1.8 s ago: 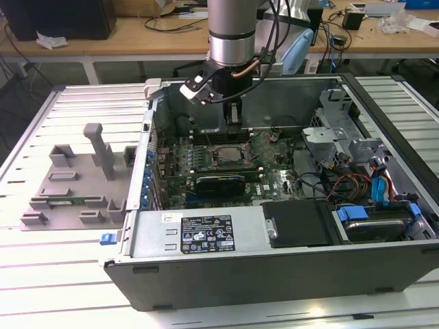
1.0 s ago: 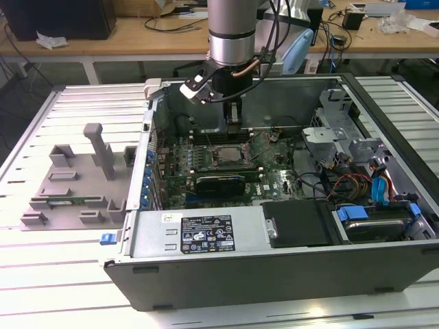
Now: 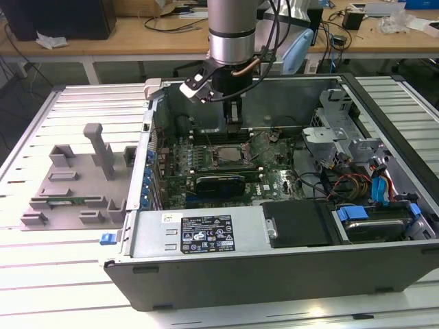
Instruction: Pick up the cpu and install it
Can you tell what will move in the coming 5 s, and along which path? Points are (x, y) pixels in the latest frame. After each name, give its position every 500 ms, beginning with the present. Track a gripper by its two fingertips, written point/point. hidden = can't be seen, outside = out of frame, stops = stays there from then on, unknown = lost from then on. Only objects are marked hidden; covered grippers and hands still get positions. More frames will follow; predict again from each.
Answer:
gripper: (232, 139)/(232, 139) (233, 135)/(233, 134) (233, 130)/(233, 130) (235, 130)/(235, 130) (243, 130)/(243, 129) (252, 129)/(252, 129) (264, 129)/(264, 129) (274, 132)/(274, 132) (278, 137)/(278, 137) (278, 140)/(278, 140) (275, 143)/(275, 143)

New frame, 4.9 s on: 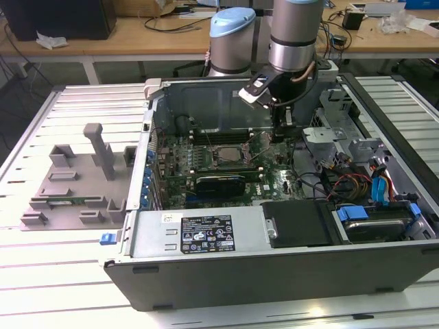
metal CPU socket load plate: (258, 145) (252, 147) (245, 149) (239, 151) (232, 153) stops
gripper: (276, 143)/(276, 143) (272, 143)/(272, 143) (265, 144)/(265, 143) (257, 143)/(257, 143) (250, 144)/(250, 144) (248, 144)/(248, 144) (242, 145)/(242, 145) (231, 147)/(231, 146) (230, 149)/(230, 149) (227, 150)/(227, 149) (221, 152)/(221, 152)

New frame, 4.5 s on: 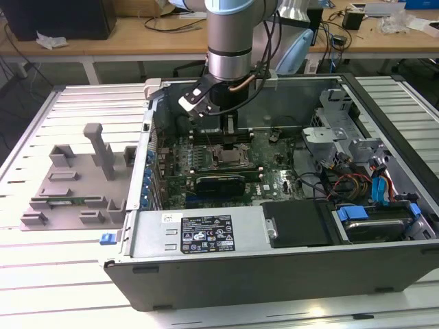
gripper: (227, 150)/(227, 149) (221, 152)/(221, 152) (217, 154)/(217, 154) (216, 155)/(216, 155) (215, 156)/(215, 156) (216, 156)/(216, 156) (218, 156)/(218, 156) (219, 156)/(219, 156) (219, 153)/(219, 152) (219, 145)/(219, 145) (221, 143)/(221, 142)

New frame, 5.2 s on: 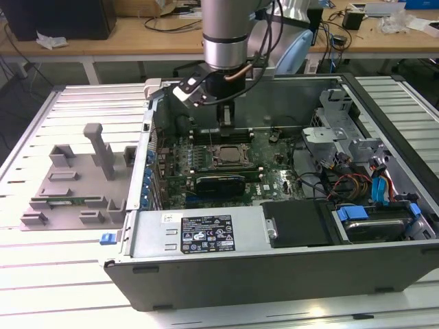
gripper: (225, 143)/(225, 142) (233, 142)/(233, 142) (233, 141)/(233, 141) (233, 141)/(233, 141) stops

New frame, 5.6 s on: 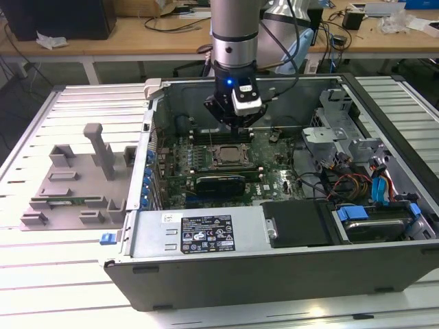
gripper: (236, 139)/(236, 139) (236, 138)/(236, 138) (236, 139)/(236, 139) (236, 139)/(236, 139) (233, 141)/(233, 141) (233, 143)/(233, 143) (233, 145)/(233, 145) (233, 146)/(233, 146) (233, 146)/(233, 146) (233, 146)/(233, 146) (222, 146)/(222, 146)

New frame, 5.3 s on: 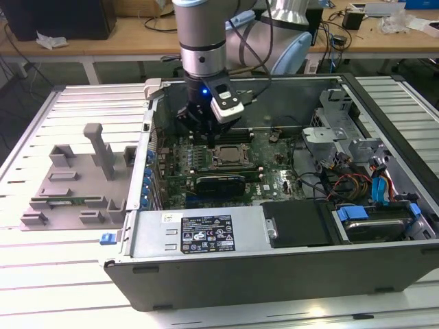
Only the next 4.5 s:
thin metal socket lever: (211, 138) (211, 138) (211, 138) (211, 138) (211, 138) (212, 138) (216, 138) (225, 139) stops
gripper: (213, 147)/(212, 147) (206, 146)/(206, 146) (203, 139)/(203, 139) (203, 135)/(203, 135) (203, 129)/(202, 129) (204, 129)/(204, 129) (213, 128)/(213, 128) (221, 128)/(221, 128) stops

